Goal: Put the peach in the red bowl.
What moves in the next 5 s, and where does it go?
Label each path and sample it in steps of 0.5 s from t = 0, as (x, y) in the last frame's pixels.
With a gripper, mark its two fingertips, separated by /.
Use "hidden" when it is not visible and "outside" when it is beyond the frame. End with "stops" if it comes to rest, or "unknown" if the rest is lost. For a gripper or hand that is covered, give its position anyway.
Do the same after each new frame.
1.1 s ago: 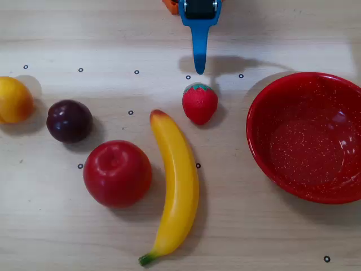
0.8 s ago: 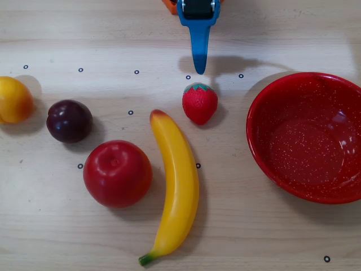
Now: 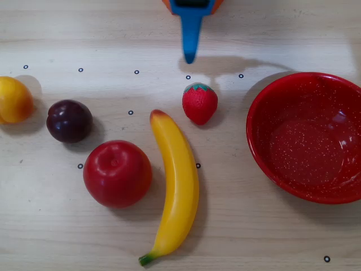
yellow-orange peach: (9, 100) (9, 100) (9, 100) (9, 100) (9, 100) (9, 101) (9, 102) (9, 101) (9, 101) (9, 96) (8, 92)
blue robot gripper: (190, 63)/(190, 59) (134, 42)/(137, 38) (18, 40)/(39, 20) (3, 70)/(15, 38) (0, 103)/(16, 58) (0, 128)/(19, 81) (0, 136)/(20, 89) (0, 133)/(19, 87) (0, 130)/(19, 85) (1, 128)/(17, 82) (2, 127)/(16, 80)

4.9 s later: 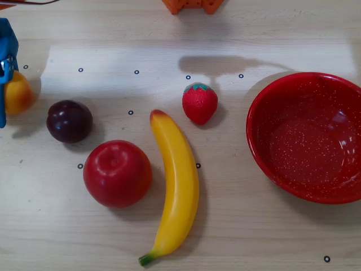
yellow-orange peach: (8, 91) (8, 93) hidden (61, 23) (218, 1) (317, 30) (321, 103) (337, 133) (330, 146) (326, 151) (327, 156)
blue robot gripper: (2, 127)/(16, 80) (1, 125)/(15, 81) outside outside (221, 9)/(218, 0) (342, 47)/(306, 25) (351, 123)/(298, 88) (344, 143)/(295, 110) (279, 96)/(273, 91) (201, 66)/(201, 62) (191, 71)/(191, 67)

